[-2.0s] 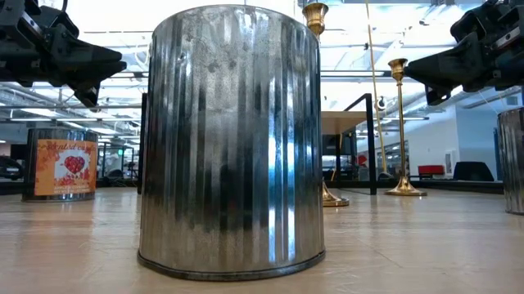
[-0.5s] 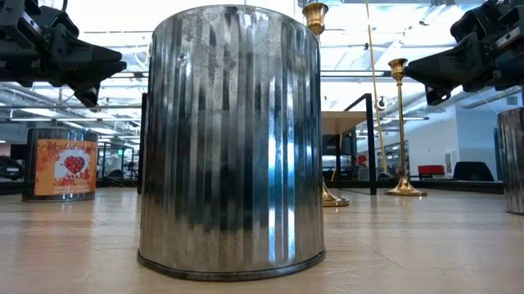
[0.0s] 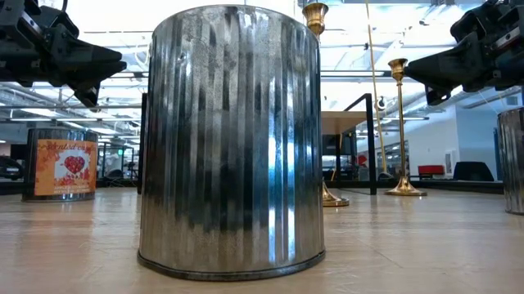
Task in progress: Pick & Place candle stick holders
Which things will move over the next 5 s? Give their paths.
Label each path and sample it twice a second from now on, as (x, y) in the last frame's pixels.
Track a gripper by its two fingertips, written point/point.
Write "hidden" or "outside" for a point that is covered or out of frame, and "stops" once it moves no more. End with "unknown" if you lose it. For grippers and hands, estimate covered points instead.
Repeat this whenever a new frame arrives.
robot's left gripper: (125, 63)/(120, 56) (125, 63)/(120, 55) (127, 54)/(123, 48) (127, 46)/(123, 38) (126, 29)/(121, 21) (136, 27)/(132, 19) (125, 47)/(122, 41) (87, 110)/(86, 105) (74, 137)/(73, 136) (77, 141)/(76, 140) (75, 142)/(74, 140)
robot's right gripper: (406, 70)/(403, 73) (406, 70)/(403, 73) (405, 60)/(402, 63) (398, 38)/(396, 41) (392, 49)/(391, 51) (393, 33)/(392, 35) (390, 41)/(389, 43) (388, 45)/(387, 47) (388, 47)/(387, 48) (388, 47)/(387, 48) (386, 51)/(385, 53)

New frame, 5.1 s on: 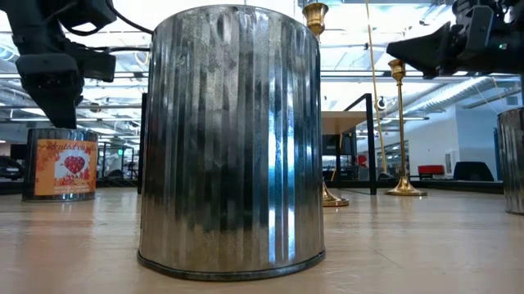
ribbed silver candle jar with orange label: (61, 164) (68, 163) (90, 135) (157, 34) hidden hidden hidden hidden hidden hidden hidden
robot's left gripper: (74, 143)/(73, 142) (69, 156)/(68, 155) (112, 127)/(112, 127) (173, 13)/(173, 13) (213, 19)/(213, 19) (199, 80)/(199, 80) (190, 99)/(191, 98) (191, 99)/(192, 98) (192, 98)/(193, 98) (193, 95)/(198, 94) (191, 39)/(194, 33)
robot's right gripper: (386, 52)/(385, 54) (386, 52)/(385, 54) (386, 52)/(385, 54) (386, 51)/(385, 53) (386, 48)/(385, 50) (386, 50)/(385, 52) (383, 58)/(383, 59) (384, 48)/(383, 51) (383, 51)/(381, 57) (383, 51)/(381, 57) (396, 36)/(386, 45)

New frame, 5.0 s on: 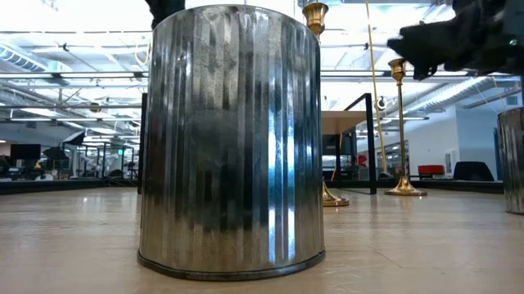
ribbed silver candle jar: (232, 145) (232, 145) (232, 145) (232, 145) (232, 145) (232, 145) (214, 146) (214, 116) (225, 101) (237, 87) (248, 79)
robot's left gripper: (191, 39)/(194, 33) outside (212, 3)/outside (215, 18)/outside (225, 40)/(221, 5) (237, 82)/(236, 48) (226, 132)/(225, 106) (230, 122)/(230, 120) (233, 48)/(233, 47) (245, 41)/(245, 40) (240, 69)/(240, 68)
robot's right gripper: (396, 36)/(386, 45) (396, 16)/(382, 29) (395, 14)/(381, 26) (395, 13)/(381, 25) (394, 5)/(381, 14) (394, 8)/(381, 11) (393, 9)/(382, 7) (393, 9)/(382, 7) (394, 6)/(382, 7) stops

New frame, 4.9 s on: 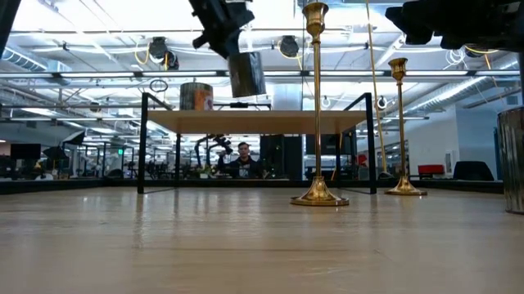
ribbed silver candle jar: (246, 75) (252, 93) (254, 99) stops
ribbed silver candle jar with orange label: (517, 161) (517, 161) (517, 161) (517, 161) (517, 161) (517, 161) (517, 161) (517, 160) (514, 135) (475, 55) (381, 50)
robot's left gripper: (239, 65)/(239, 65) (243, 83)/(244, 83) (246, 91)/(247, 91) (248, 90)/(251, 89) (240, 52)/(245, 49) outside (198, 1)/outside (198, 6)/(200, 2) (198, 6)/(201, 1) (199, 5)/outside outside
robot's right gripper: (394, 4)/(381, 9) (394, 4)/(381, 9) (394, 4)/(381, 9) (394, 4)/(381, 9) (395, 1)/(381, 12) (384, 6)/(370, 20) (473, 81)/(449, 95) (509, 118)/(482, 128) (480, 109)/(479, 110) (438, 29)/(438, 29) (352, 26)/(352, 26)

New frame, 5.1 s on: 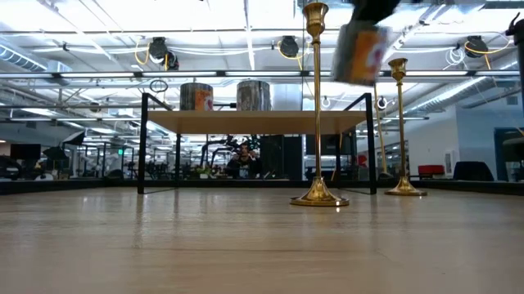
ribbed silver candle jar with orange label: (359, 54) (318, 94) (322, 97) stops
robot's right gripper: (343, 39)/(343, 39) (319, 81)/(319, 81) (322, 85)/(322, 85) (325, 90)/(325, 90) (320, 92)/(322, 92) (319, 75)/(323, 76) (342, 29)/(342, 33) (390, 33)/(386, 41) (422, 84)/(420, 91) (394, 91)/(396, 92) (389, 101)/(391, 100)

